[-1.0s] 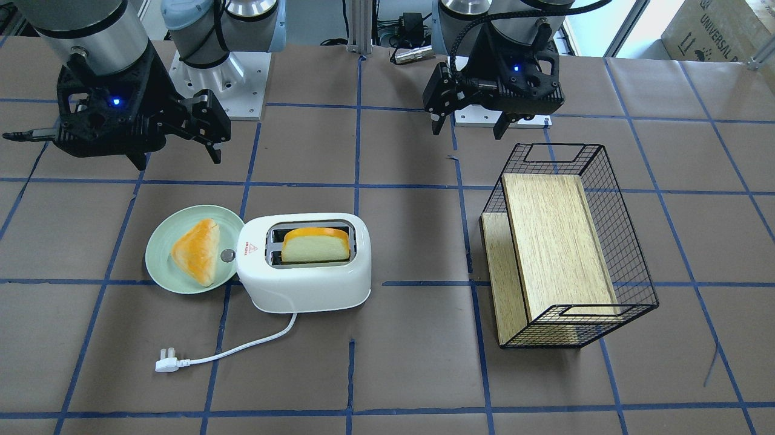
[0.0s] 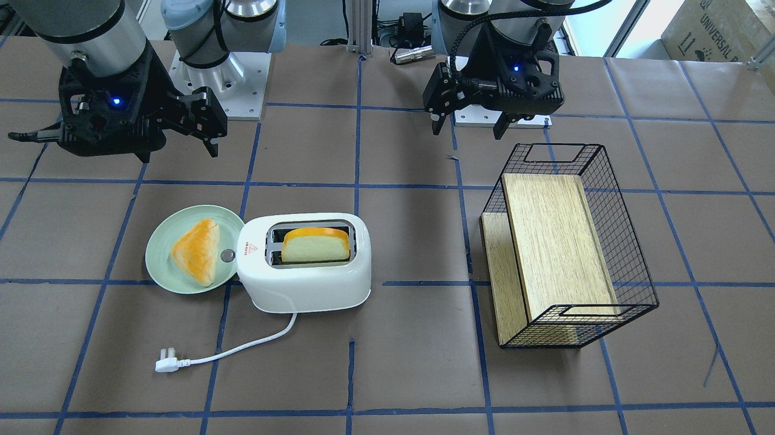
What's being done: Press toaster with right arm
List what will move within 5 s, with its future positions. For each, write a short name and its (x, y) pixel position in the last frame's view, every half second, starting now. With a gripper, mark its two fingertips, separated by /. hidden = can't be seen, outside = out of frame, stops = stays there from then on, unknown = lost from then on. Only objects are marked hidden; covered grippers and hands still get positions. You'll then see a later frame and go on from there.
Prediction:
left gripper: (214, 156)/(145, 162) (202, 173)/(162, 178) (190, 191)/(178, 194) (198, 209)/(192, 212) (212, 229)/(206, 230) (225, 248)/(219, 249) (230, 256)/(224, 257) (231, 261)/(225, 262) (233, 265)/(227, 266) stops

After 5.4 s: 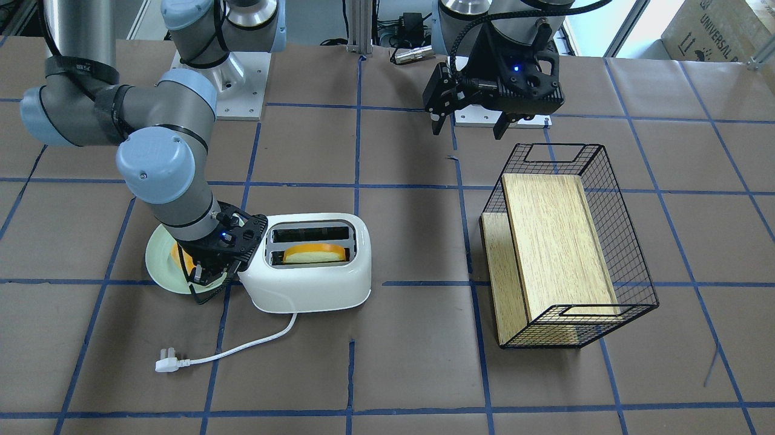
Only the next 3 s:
bread slice with orange crust: (315, 263) (315, 253) (315, 245) stops
left gripper: (235, 272)/(229, 273) (231, 259)/(224, 260) (225, 240)/(218, 242) (217, 211)/(209, 213) (209, 182)/(200, 184) (207, 172)/(169, 174) (206, 166)/(135, 166)

